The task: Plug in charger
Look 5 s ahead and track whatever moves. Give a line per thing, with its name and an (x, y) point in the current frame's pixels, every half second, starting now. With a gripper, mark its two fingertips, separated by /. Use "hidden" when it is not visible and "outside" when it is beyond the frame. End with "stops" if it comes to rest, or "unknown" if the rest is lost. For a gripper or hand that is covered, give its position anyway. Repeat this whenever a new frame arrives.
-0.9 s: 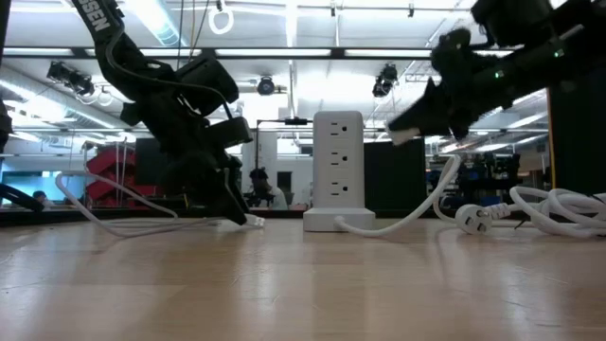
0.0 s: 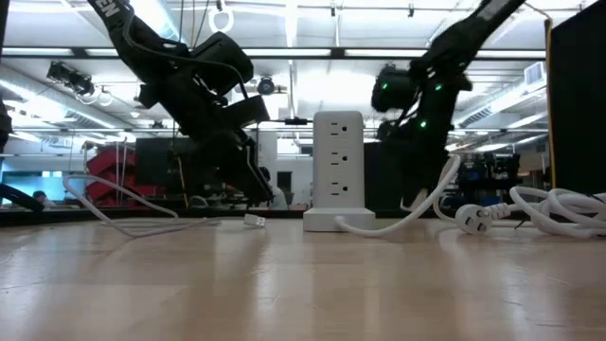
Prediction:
robot's left gripper: (270, 194)/(267, 197) (268, 196)/(265, 199) (265, 177)/(262, 178) (230, 33)/(229, 28) (167, 46)/(167, 46) (168, 107)/(168, 107) (167, 111)/(167, 111) (169, 97)/(169, 97) (170, 92)/(170, 92) stops
robot's right gripper: (409, 205)/(416, 205) (417, 220)/(426, 218) (407, 174)/(417, 175) (412, 51)/(412, 57) (458, 68)/(458, 68) (463, 100)/(463, 100) (463, 111)/(463, 112) stops

